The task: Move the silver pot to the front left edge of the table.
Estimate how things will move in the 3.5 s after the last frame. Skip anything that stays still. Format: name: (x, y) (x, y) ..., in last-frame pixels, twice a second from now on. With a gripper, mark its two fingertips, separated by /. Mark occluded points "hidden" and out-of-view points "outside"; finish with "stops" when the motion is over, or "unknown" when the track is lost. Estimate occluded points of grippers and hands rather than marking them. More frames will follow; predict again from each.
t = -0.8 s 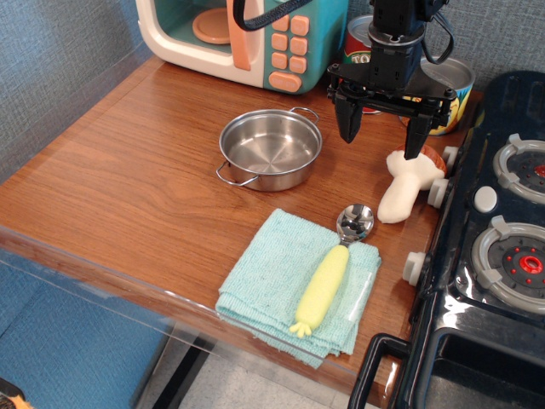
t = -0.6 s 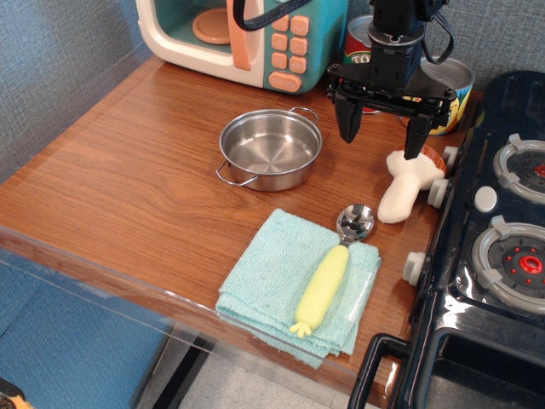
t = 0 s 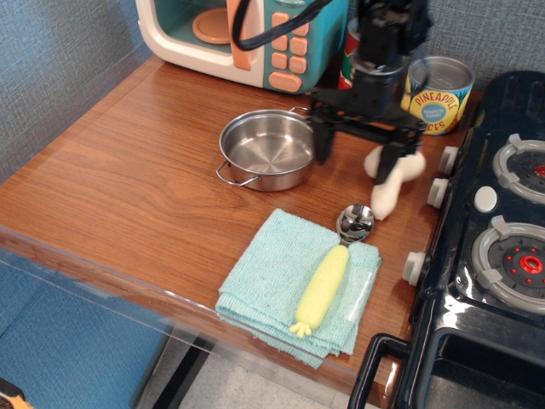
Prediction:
silver pot: (270, 149) (267, 149) (267, 149) (200, 159) (133, 169) (66, 179) (48, 172) (50, 170)
black robot gripper: (321, 163)/(381, 181) (281, 157)/(337, 174) (288, 170)/(330, 186) (229, 173)/(262, 186) (170, 176)/(195, 186) (111, 179)/(128, 187) (92, 173)/(108, 179) (90, 165)/(115, 166)

